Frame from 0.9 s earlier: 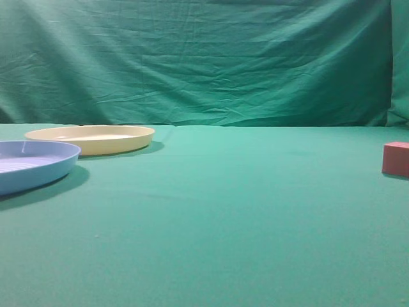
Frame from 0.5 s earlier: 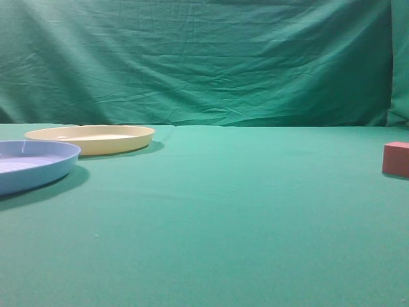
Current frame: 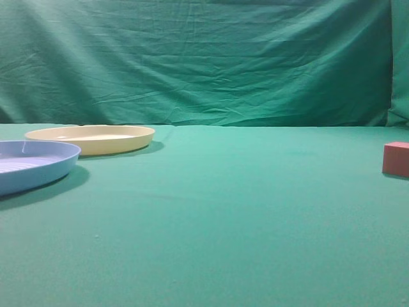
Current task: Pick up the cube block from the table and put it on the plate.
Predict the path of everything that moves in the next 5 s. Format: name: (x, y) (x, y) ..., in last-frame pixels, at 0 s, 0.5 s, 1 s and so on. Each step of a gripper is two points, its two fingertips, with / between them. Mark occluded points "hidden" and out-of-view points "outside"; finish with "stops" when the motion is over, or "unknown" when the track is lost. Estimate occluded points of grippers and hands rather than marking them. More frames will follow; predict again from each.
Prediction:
red cube block: (401, 159) (401, 159) (401, 159) (401, 159) (401, 159) (401, 159) (374, 125) (325, 64) (202, 49) (95, 100) (99, 125)
robot's right gripper: outside outside outside outside outside (398, 139)/outside (405, 170)/outside (352, 86)/(365, 87) (163, 42)/(175, 43) (81, 119)/(101, 114) (74, 89)/(110, 82)

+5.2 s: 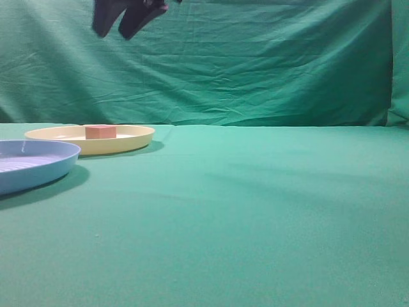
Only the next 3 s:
robot's right gripper: (113, 24)/(129, 25) outside outside stops

